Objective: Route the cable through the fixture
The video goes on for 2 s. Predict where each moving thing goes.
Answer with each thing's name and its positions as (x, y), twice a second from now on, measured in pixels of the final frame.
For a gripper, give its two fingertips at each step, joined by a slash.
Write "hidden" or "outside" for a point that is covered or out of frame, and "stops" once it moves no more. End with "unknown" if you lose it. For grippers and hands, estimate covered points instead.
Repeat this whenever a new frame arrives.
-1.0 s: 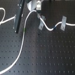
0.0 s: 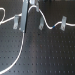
white cable with colored tape: (28, 13) (28, 13) (28, 15) (26, 17) (24, 19)
robot gripper: (38, 12)/(38, 10) (38, 12)/(38, 11) (38, 13)/(38, 12) (36, 16)/(37, 15) (34, 19)/(35, 17)

